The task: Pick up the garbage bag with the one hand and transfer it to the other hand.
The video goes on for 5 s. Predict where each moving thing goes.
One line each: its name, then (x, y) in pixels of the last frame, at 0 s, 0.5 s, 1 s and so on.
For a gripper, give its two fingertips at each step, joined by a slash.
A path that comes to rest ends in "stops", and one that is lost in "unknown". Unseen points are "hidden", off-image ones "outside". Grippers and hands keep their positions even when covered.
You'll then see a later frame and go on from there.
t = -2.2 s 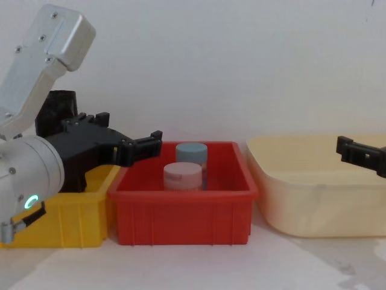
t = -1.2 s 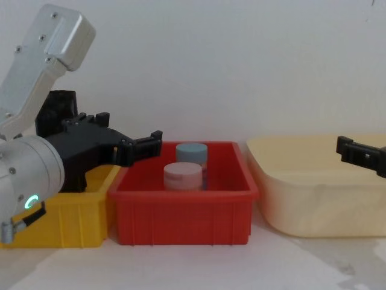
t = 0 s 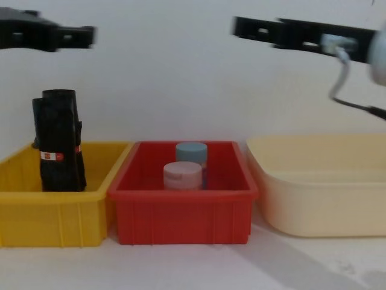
left gripper: (93, 37)/(37, 19) (51, 51)/(20, 42) (10, 65)/(3, 64) (20, 91)/(5, 90) (37, 99)/(23, 99) (56, 107)/(43, 106) (76, 116)/(58, 113) (89, 121)/(67, 118) (94, 123)/(71, 119) stops
right gripper: (235, 27)/(279, 27) (186, 50)/(225, 48) (137, 74)/(172, 69) (132, 98)/(166, 92) (144, 110)/(178, 103) (156, 122)/(189, 115) (163, 134)/(196, 127) (162, 145)/(195, 137) (158, 158)/(191, 149) (158, 170)/(191, 160) (159, 173)/(185, 165)

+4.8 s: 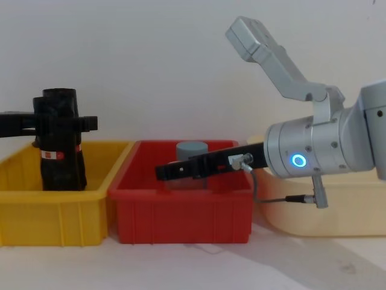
black garbage bag roll: (59, 153) (61, 154) (62, 154) (62, 154) (62, 148) (69, 106) (96, 36) (162, 10) (227, 3) (262, 2) (271, 2)
toothpick jar with pink lid: (183, 193) (185, 192) (185, 192) (185, 192) (185, 186) (189, 148) (213, 78) (278, 31) (340, 45) (368, 122) (368, 168)
left gripper: (96, 123)/(72, 120) (91, 123)/(75, 120) (87, 122)/(77, 121) (86, 122)/(77, 121) (86, 115)/(78, 114) (91, 71)/(82, 70) (103, 2)/(95, 2) outside outside outside outside
right gripper: (157, 173)/(190, 163) (162, 172)/(179, 167) (162, 172)/(177, 167) (162, 172)/(177, 167) (163, 166)/(178, 161) (168, 123)/(183, 120) (197, 51)/(211, 50) (266, 9)/(279, 8) (326, 20)/(340, 19) (354, 46)/(377, 46) (348, 51)/(382, 51)

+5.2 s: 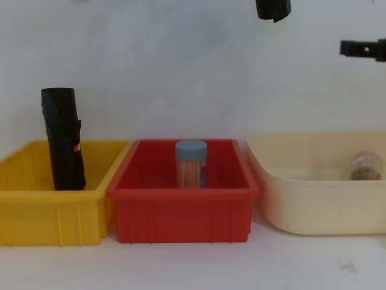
black garbage bag roll: (273, 2) (274, 2) (272, 2) (268, 2) (263, 2) (259, 2) (259, 3) (278, 3) (337, 46) (378, 109) hidden
toothpick jar with pink lid: (367, 169) (366, 169) (366, 169) (365, 169) (366, 169) (366, 169) (366, 169) (366, 169) (366, 169) (361, 169) (356, 169)
right gripper: (342, 48)/(380, 47) (277, 2)/(315, 2) (252, 0)/(288, 0) outside outside outside outside outside outside (366, 0)/(385, 0) (381, 1)/(385, 1)

